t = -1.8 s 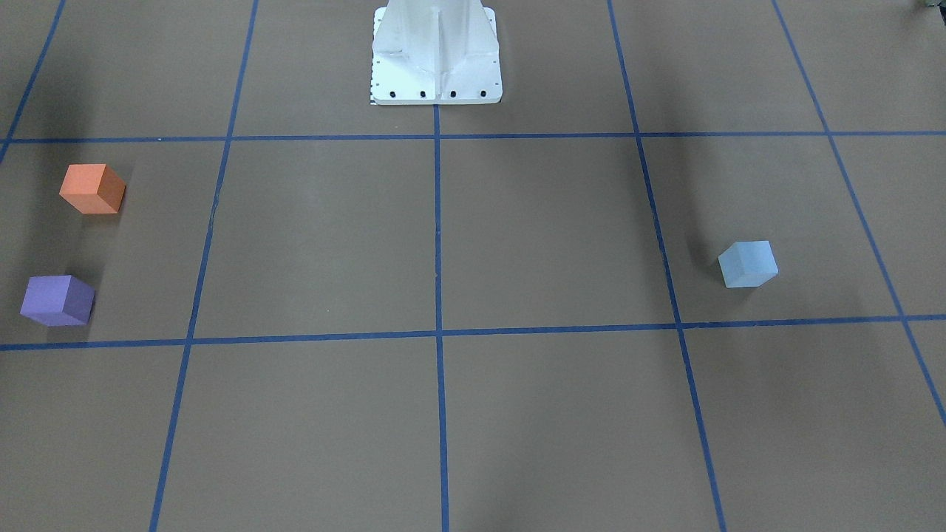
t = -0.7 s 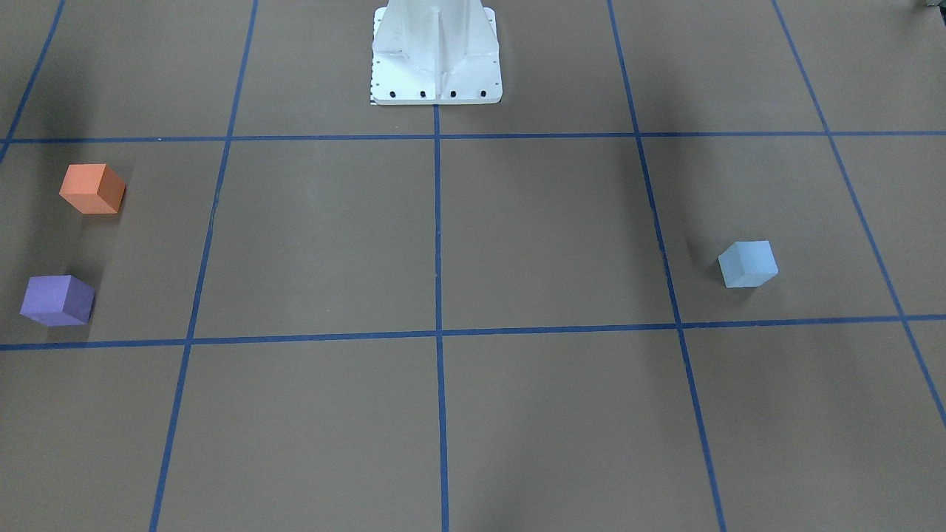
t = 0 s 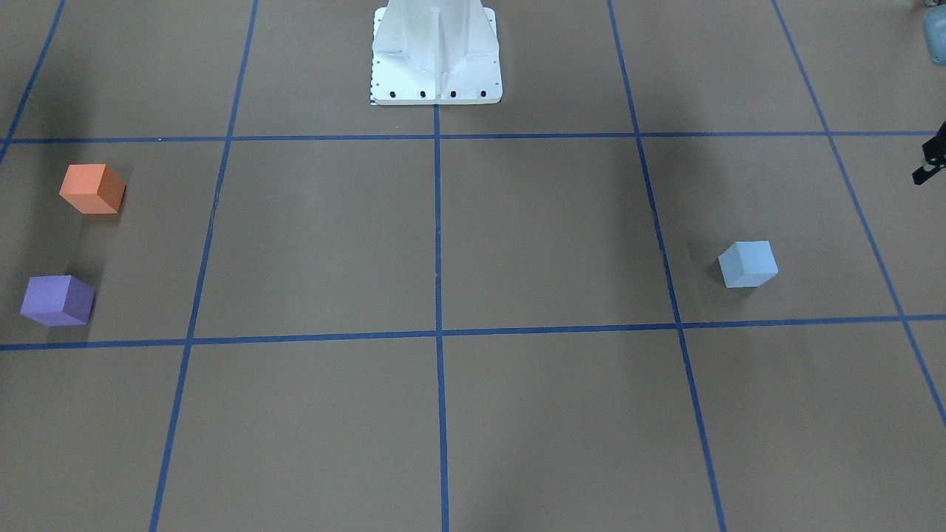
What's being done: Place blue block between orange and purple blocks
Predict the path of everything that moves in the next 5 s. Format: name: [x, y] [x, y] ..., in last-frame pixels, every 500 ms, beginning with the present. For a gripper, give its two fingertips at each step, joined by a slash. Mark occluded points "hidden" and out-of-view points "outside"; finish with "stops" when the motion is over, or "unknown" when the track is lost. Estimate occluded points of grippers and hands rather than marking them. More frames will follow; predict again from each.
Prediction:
light blue block: [748, 265] [748, 265] [748, 265] [748, 265] [717, 265] [647, 266] [577, 267] [481, 241] [447, 237] stops
robot's left gripper: outside/[912, 183] [828, 228]/[778, 218] [776, 249]/[728, 240] [779, 261]/[731, 256] [767, 265]/[721, 259] [720, 274]/[692, 271] [591, 266]/[562, 265] [489, 237]/[459, 238] [457, 233]/[426, 233] [466, 236]/[415, 234] [573, 245]/[517, 236]

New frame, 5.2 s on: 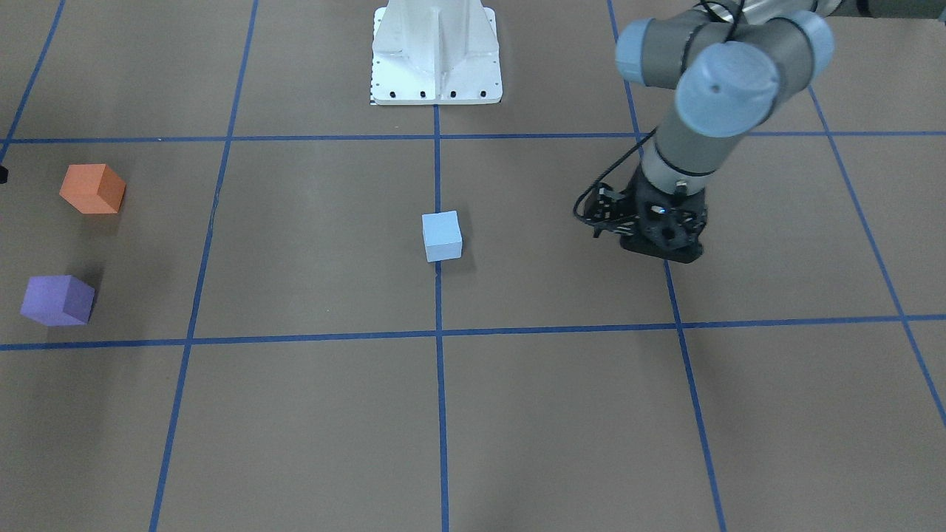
light blue block: [442, 236] [442, 236] [442, 236] [442, 236] [442, 236] [442, 236] [442, 238] [330, 224] [213, 210] [129, 210] [76, 226]
robot's left gripper: [655, 247]/[597, 234] [913, 247]/[847, 226] outside outside outside outside outside outside stops
robot's right gripper: [3, 180]/outside [181, 187]/[118, 199] [370, 189]/[314, 196] [443, 212]/[390, 217] [460, 227]/[408, 232] [465, 237]/[416, 242] [458, 242]/[426, 246] [392, 239]/[359, 242] [255, 213]/[217, 218] [135, 205]/[97, 209] [85, 227]/[50, 228]

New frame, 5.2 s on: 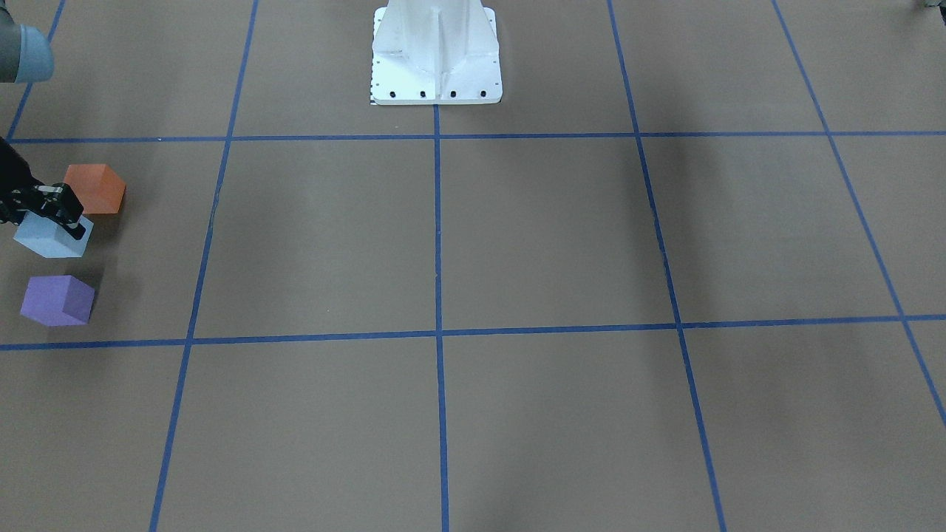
light blue block: [53, 232] [63, 237] [74, 242] stops
robot's right gripper: [81, 237]/[48, 237] [80, 246]/[48, 245] [97, 247]/[65, 246] [112, 240]/[60, 241] [77, 224]/[23, 230] outside outside outside stops

